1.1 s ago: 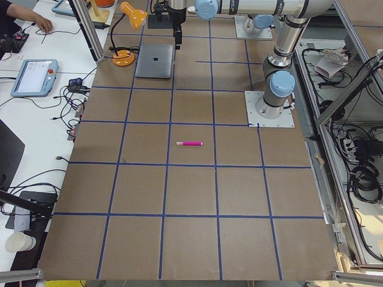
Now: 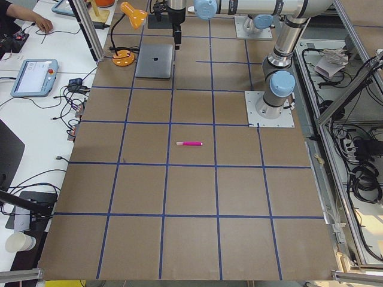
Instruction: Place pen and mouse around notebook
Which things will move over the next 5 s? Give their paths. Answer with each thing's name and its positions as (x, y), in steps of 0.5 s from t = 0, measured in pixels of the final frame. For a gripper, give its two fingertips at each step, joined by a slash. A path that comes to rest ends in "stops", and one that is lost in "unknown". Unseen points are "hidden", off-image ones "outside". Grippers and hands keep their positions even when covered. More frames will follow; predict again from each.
pink pen: (190, 143) (190, 143) (190, 143) (190, 143) (190, 143) (190, 143) (190, 143) (190, 142) (187, 123) (184, 95) (186, 76)
white computer mouse: (195, 10) hidden hidden hidden hidden (195, 10) (195, 10) (193, 7) (179, 6) (166, 11) (162, 17)
right gripper: (177, 50)/(178, 44) (179, 60)/(179, 54) (180, 70)/(180, 64) (182, 95)/(182, 88) (184, 123)/(185, 116) (186, 149)/(187, 141) (186, 147)/(187, 142) (186, 146)/(187, 141) (185, 126)/(184, 122) (184, 98)/(181, 95) (186, 79)/(182, 77)
left gripper: outside outside outside outside outside (195, 13)/(195, 7) (195, 13)/(195, 8) (193, 11)/(193, 6) (180, 10)/(180, 5) (167, 14)/(167, 9) (163, 18)/(162, 13)

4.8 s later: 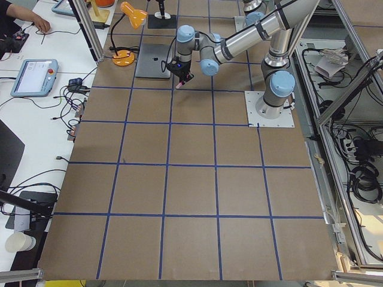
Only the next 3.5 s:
pink pen: (184, 81) (187, 69) (189, 61) stops
right gripper: (184, 84)/(181, 81) (188, 71)/(185, 70) (191, 63)/(187, 63) (190, 63)/(186, 62) (189, 58)/(181, 54) (188, 53)/(176, 47) (190, 53)/(184, 47) (192, 53)/(192, 48)
left gripper: (163, 19)/(163, 13) (162, 17)/(162, 12) (162, 12)/(162, 8) (162, 2)/(162, 0) outside outside outside outside

